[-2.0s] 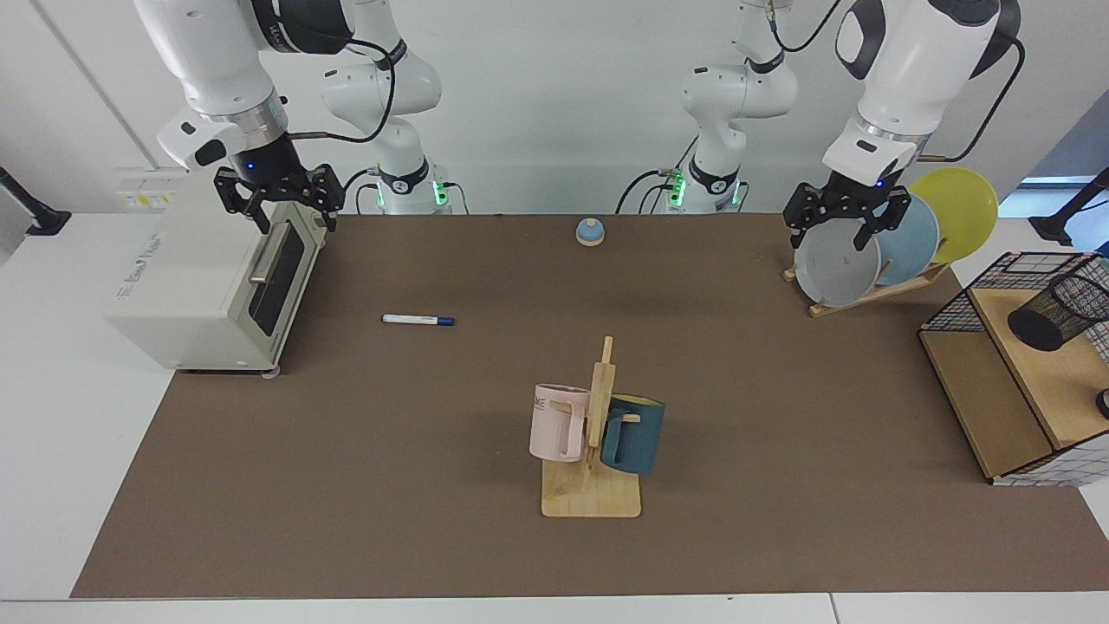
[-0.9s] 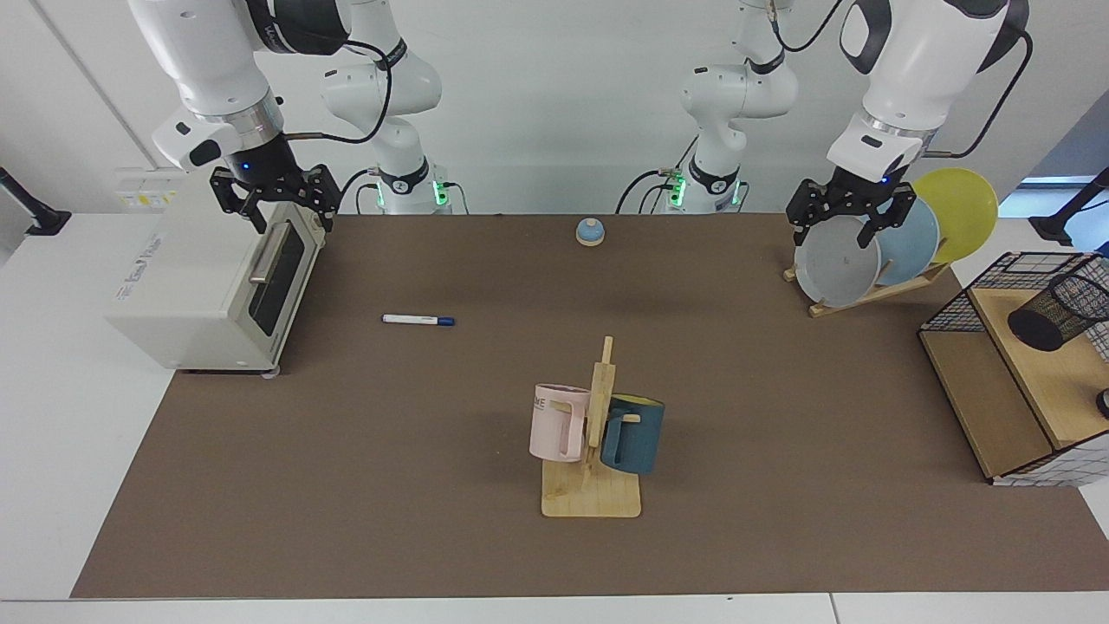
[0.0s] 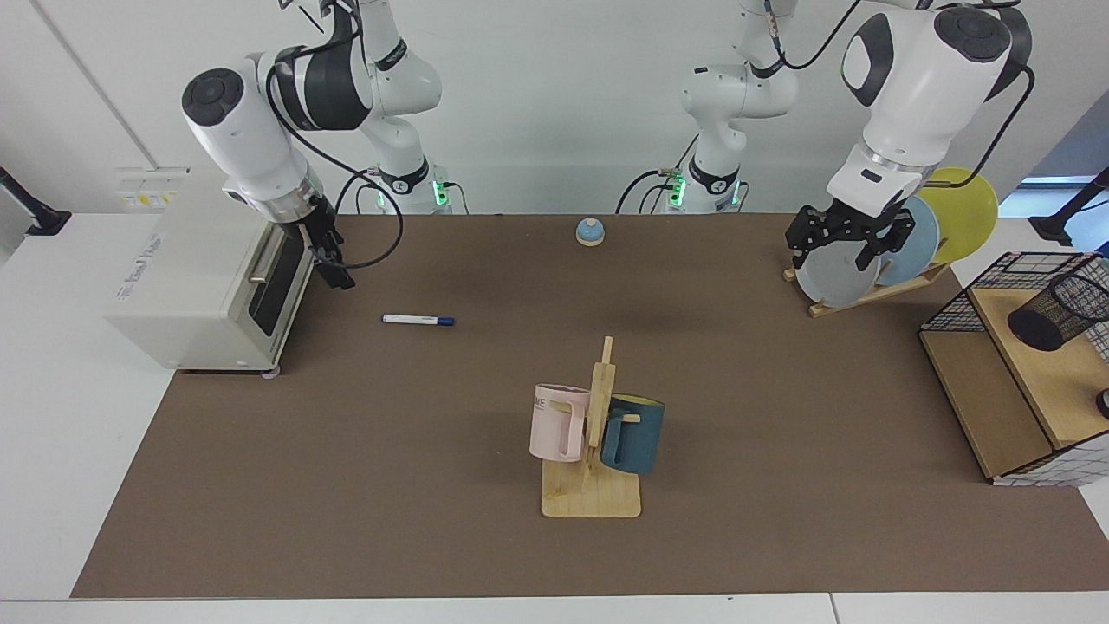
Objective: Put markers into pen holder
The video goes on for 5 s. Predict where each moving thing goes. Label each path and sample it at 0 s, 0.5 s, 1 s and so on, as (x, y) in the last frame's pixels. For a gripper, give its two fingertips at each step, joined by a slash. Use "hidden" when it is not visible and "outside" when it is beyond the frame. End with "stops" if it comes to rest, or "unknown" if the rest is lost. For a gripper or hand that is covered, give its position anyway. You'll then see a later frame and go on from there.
white marker with blue cap: (419, 321) (419, 321) (419, 321) (419, 321) (419, 321) (422, 317) (445, 296) (513, 270) (587, 250) (652, 242) (677, 242)
robot's left gripper: (799, 266)/(858, 267) (796, 267)/(856, 272) (791, 266)/(852, 287) (795, 268)/(851, 298) (793, 265)/(838, 302) (795, 261)/(828, 303) (789, 260)/(813, 304) (786, 259)/(809, 303) (757, 249)/(777, 294) (707, 220)/(726, 262) (700, 217)/(716, 251)
robot's right gripper: (339, 246)/(350, 286) (390, 294)/(390, 335) (398, 299)/(394, 339) (401, 300)/(397, 339) (399, 303)/(399, 335) (402, 316)/(402, 325) (419, 305)/(421, 311) (484, 282)/(486, 289) (557, 263)/(559, 270) (629, 248)/(630, 255) (646, 255)/(647, 262)

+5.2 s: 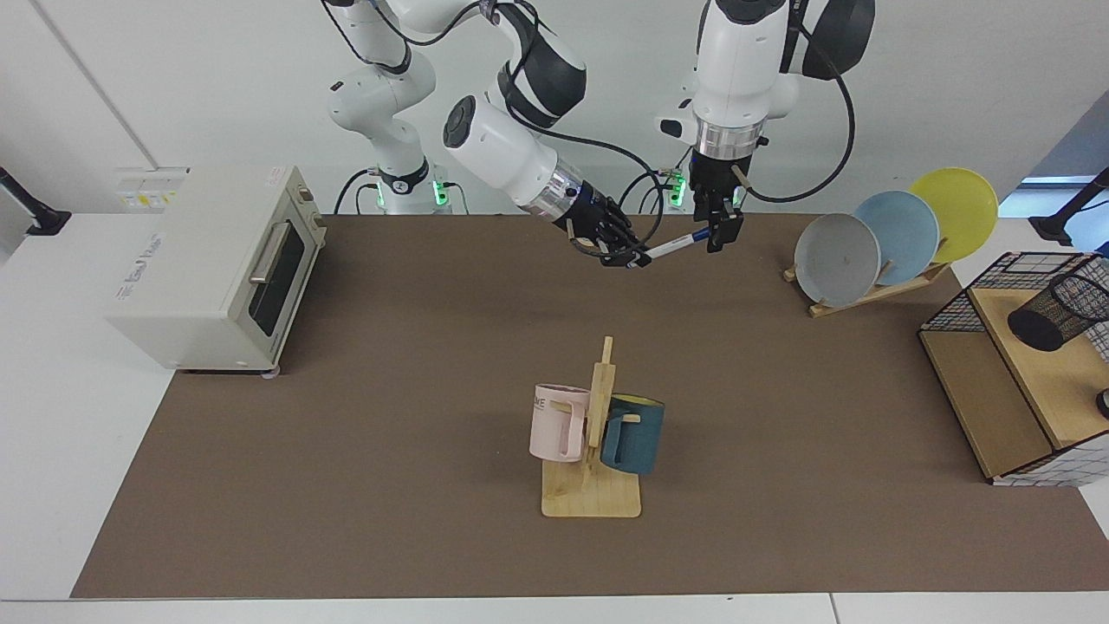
white marker with blue cap: (677, 243) (677, 243) (677, 244) (694, 254) (766, 266) (865, 261) (963, 248) (1042, 245) (1089, 252) (1102, 270) (1104, 295)
robot's left gripper: (700, 221)/(713, 250) (700, 238)/(704, 246) (699, 238)/(702, 246) (717, 239)/(722, 247) (796, 247)/(803, 255) (906, 239)/(917, 246) (999, 215)/(1011, 222) (1100, 211)/outside outside outside outside
robot's right gripper: (646, 255)/(647, 262) (646, 256)/(647, 263) (645, 253)/(647, 265) (636, 238)/(644, 275) (558, 261)/(583, 290) (414, 260)/(461, 274) (305, 263)/(365, 264) (269, 240)/(331, 239) (273, 238)/(335, 237) stops

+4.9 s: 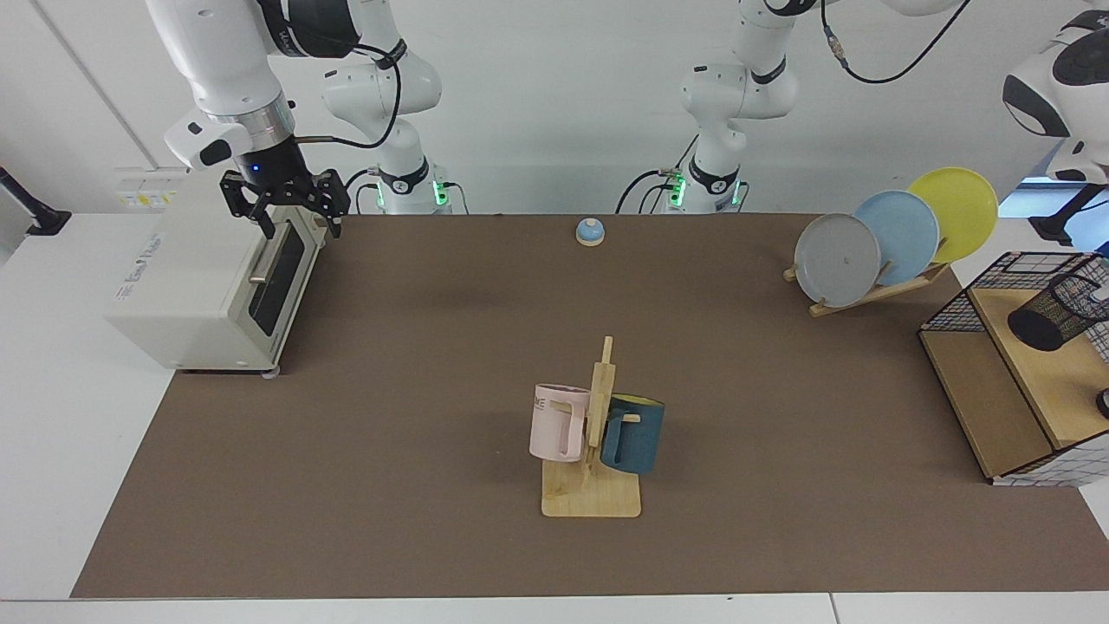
white marker with blue cap: (1104, 293) (1103, 296) (1101, 295) (1070, 306) stops
robot's left gripper: outside outside outside outside (1036, 279)/(1069, 324) (900, 282)/(943, 323) (823, 280)/(876, 310) (800, 279)/(861, 296) (802, 242)/(865, 248) (803, 233)/(864, 243) (807, 217)/(869, 229)

